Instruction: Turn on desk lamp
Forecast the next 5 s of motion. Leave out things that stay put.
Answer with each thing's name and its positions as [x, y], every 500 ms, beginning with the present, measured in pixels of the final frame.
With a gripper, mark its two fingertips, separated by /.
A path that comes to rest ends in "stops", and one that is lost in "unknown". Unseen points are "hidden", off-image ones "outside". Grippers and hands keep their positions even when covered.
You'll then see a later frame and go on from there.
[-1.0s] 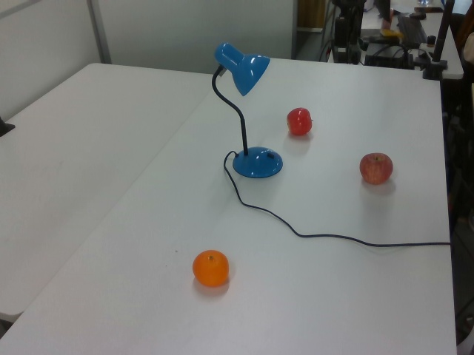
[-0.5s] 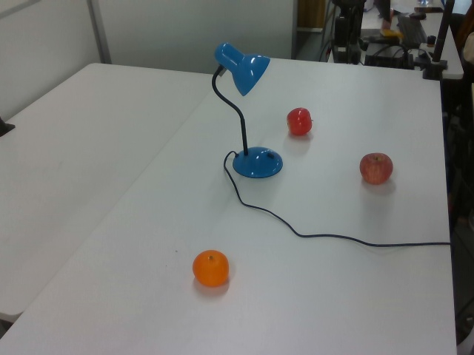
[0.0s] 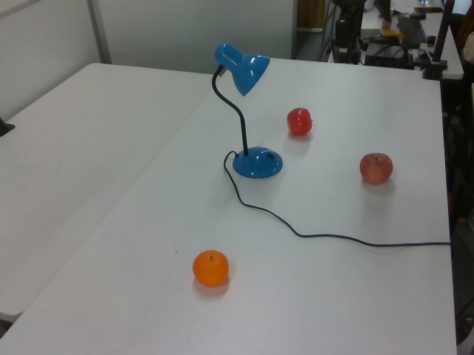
black robot gripper: [343, 61]/[343, 58] [346, 59]/[346, 56] [337, 67]/[337, 64] [319, 89]/[320, 86] [300, 121]/[300, 118] [282, 145]/[283, 142] [270, 150]/[271, 148] [266, 154]/[267, 152] [265, 154]/[266, 152] [265, 154]/[266, 152] [286, 147]/[287, 144]

